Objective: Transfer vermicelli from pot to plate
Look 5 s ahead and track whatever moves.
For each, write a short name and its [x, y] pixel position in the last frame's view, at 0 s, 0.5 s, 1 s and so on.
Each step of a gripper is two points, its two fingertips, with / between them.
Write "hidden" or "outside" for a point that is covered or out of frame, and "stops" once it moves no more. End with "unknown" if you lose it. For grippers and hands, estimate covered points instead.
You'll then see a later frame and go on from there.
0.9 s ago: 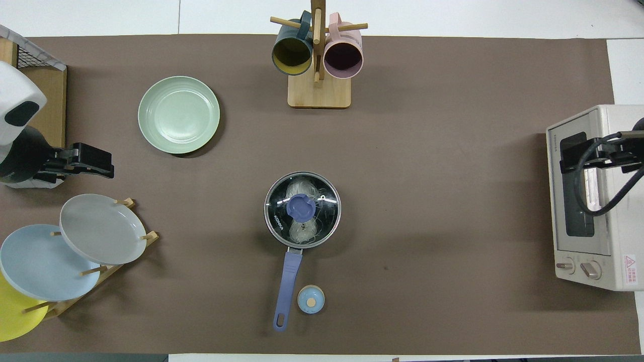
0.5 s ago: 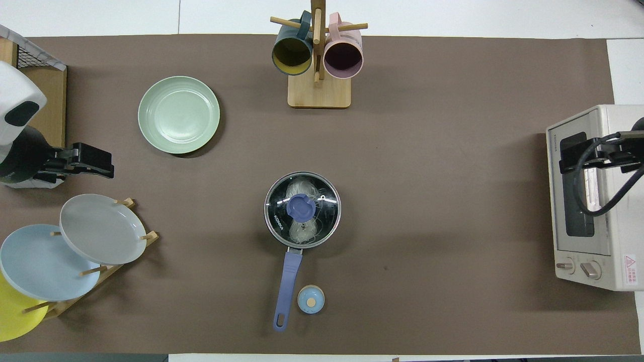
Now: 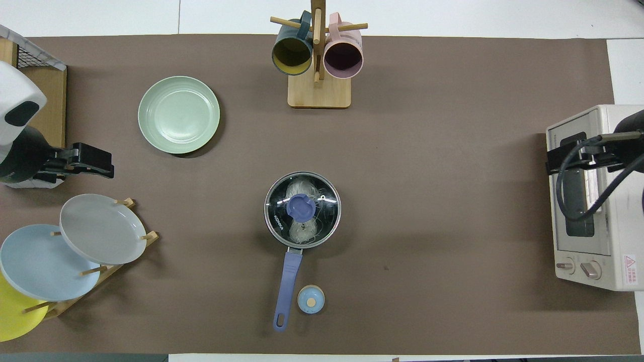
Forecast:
glass lid with blue knob: [302, 209] [302, 209] [302, 209] [302, 209] hidden hidden hidden hidden hidden [428, 159] [459, 169]
robot's left gripper: [107, 170]/[52, 175] [107, 170]/[52, 175] [107, 170]/[52, 175] [107, 170]/[52, 175] [108, 170]/[53, 175] [109, 170]/[54, 175] [107, 170]/[53, 175] [107, 167]/[53, 173] [107, 167]/[53, 172] [139, 168]/[85, 170] [255, 180]/[209, 179]
robot's right gripper: [607, 165]/[550, 167] [495, 178]/[439, 176] [370, 193]/[322, 186] [329, 206]/[285, 200] [323, 213]/[281, 211] [320, 213]/[280, 211] [315, 211]/[284, 209] [313, 211]/[286, 209] [335, 191]/[304, 193] [429, 154]/[398, 159] [486, 162]/[459, 166]

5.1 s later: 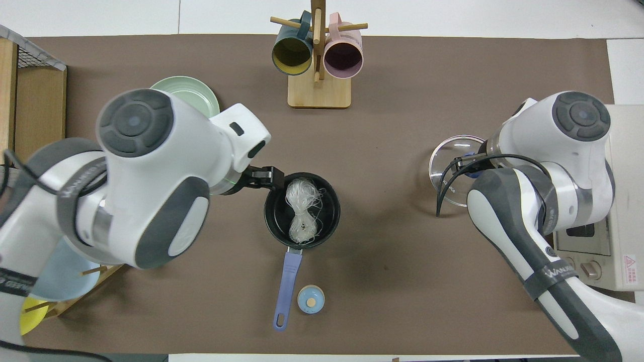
white vermicelli bundle: [303, 210] [303, 210] [303, 210] [303, 210] [303, 210] [288, 206] [233, 177] [170, 132] [174, 120] [179, 119] [179, 119]
robot's left gripper: [267, 181]/[222, 180] [307, 196]/[269, 192] [315, 205]/[278, 202] [319, 209]/[284, 206] [306, 207]/[298, 207] [297, 205]/[289, 204] [227, 165]/[217, 165] [157, 120]/[149, 120] [174, 116]/[167, 116] [178, 113]/[155, 110] [135, 118]/[88, 118]
robot's right gripper: [485, 166]/[458, 170] [482, 179]/[457, 182] [501, 173]/[462, 177] [565, 164]/[513, 168] [604, 174]/[546, 176] [615, 167]/[556, 168] stops

